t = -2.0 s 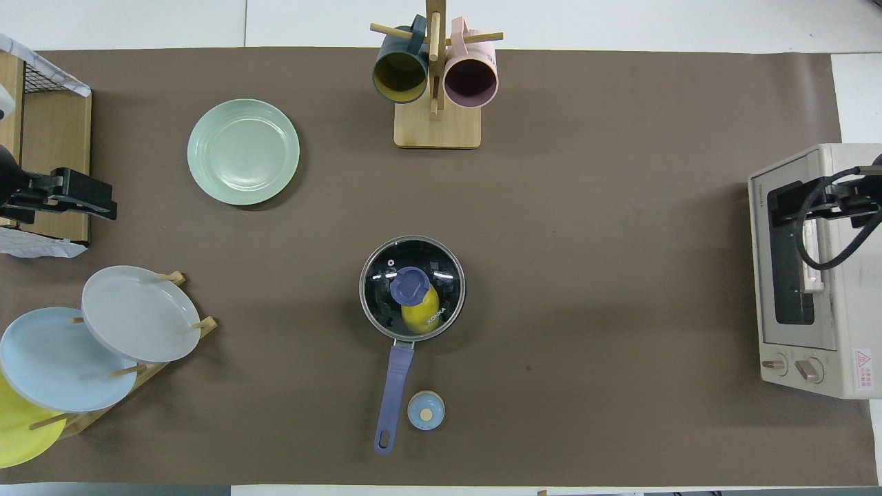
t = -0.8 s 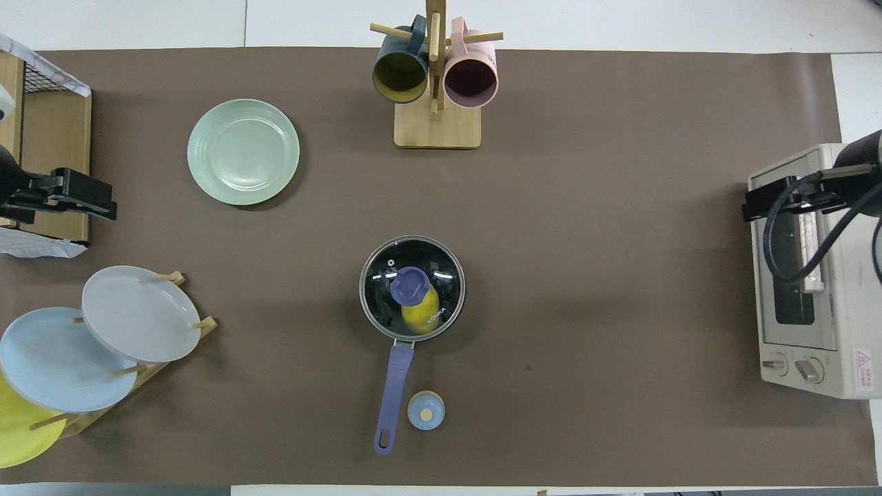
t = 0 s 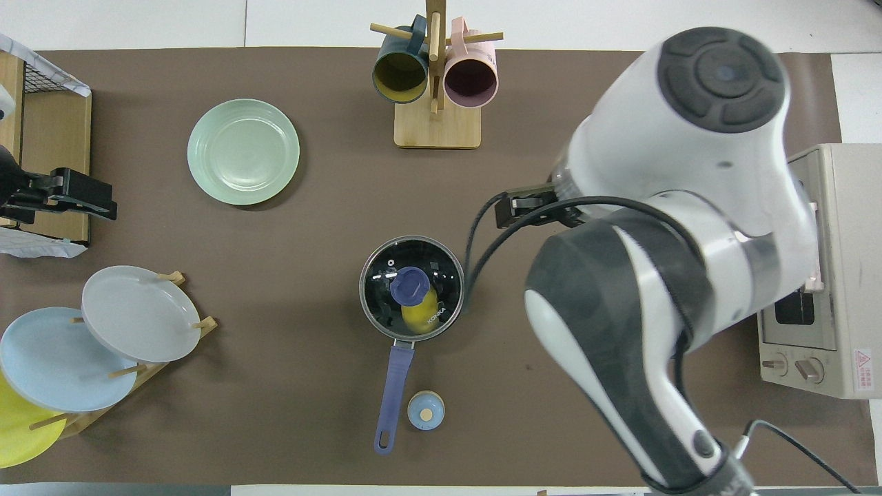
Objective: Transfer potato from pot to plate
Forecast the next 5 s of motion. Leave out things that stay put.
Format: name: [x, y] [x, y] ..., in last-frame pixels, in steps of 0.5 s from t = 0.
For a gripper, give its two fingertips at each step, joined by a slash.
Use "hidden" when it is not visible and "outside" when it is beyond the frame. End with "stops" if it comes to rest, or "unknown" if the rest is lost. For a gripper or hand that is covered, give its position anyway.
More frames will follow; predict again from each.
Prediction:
glass pot lid with blue knob: [412, 288] [412, 288] [412, 288] [412, 288] [412, 288] [461, 246] [579, 225] [641, 234] [660, 248] stops
robot's left gripper: [107, 209]/[28, 213] [107, 209]/[28, 213] [107, 209]/[28, 213] [107, 209]/[28, 213] [107, 209]/[28, 213] [106, 209]/[27, 213] [149, 213]/[71, 214] [374, 274]/[311, 281] [434, 285]/[381, 293] [439, 300]/[388, 307] [444, 303]/[394, 311]
robot's right gripper: [579, 217]/[512, 224] [435, 260]/[374, 272] [420, 271]/[366, 287] [427, 271]/[374, 287] [422, 274]/[386, 285] [474, 229]/[436, 243] [606, 195]/[569, 208] [673, 221]/[640, 233] [675, 239]/[644, 252] [707, 210]/[655, 226] [795, 200]/[724, 212]

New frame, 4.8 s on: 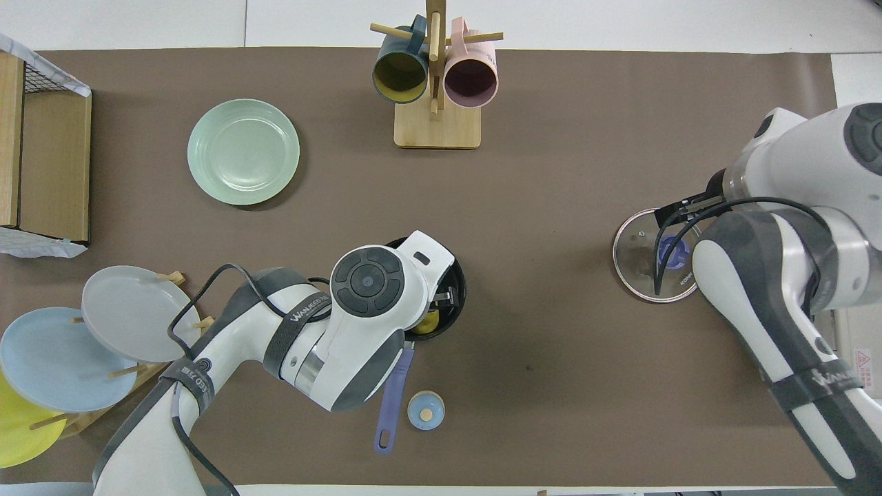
yellow potato: [420, 306] [420, 306] [421, 306] [423, 306] [424, 302] [318, 218] [261, 174] [228, 150] stops
robot's left gripper: [440, 302]/[389, 310] [446, 305]/[397, 313] [443, 308]/[404, 314] [439, 307]/[407, 312] [428, 277]/[394, 286] [304, 183]/[267, 196] [233, 142]/[201, 149] [242, 150]/[211, 151] [243, 142]/[194, 144] [138, 132]/[72, 138] [72, 205]/outside
robot's right gripper: [761, 191]/[696, 203] [820, 216]/[745, 228] [836, 224]/[763, 232] [838, 222]/[764, 229] [847, 225]/[773, 230] [855, 227]/[783, 229] stops

